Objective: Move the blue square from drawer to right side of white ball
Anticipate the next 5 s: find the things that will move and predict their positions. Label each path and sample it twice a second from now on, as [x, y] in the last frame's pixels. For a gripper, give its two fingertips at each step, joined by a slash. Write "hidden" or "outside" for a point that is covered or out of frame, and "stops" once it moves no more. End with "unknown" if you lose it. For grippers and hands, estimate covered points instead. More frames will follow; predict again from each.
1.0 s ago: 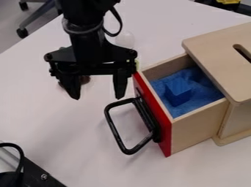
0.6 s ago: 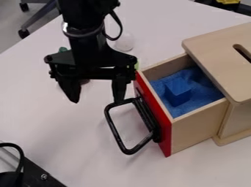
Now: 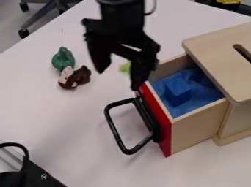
blue cube: [178, 92] [178, 92] [177, 92] [176, 92] [178, 94] [174, 94] [159, 68] [145, 35] [146, 25] [147, 35] [146, 45]
black gripper: [100, 73]/[135, 90] [137, 75]/[165, 97] [159, 77]/[184, 99] [167, 82]/[190, 103] [168, 89]/[184, 107] [164, 87]/[180, 104] [148, 61]/[165, 77] [134, 32]/[152, 43] [136, 23]/[153, 31] [139, 33]/[154, 39] [137, 43]/[153, 49]

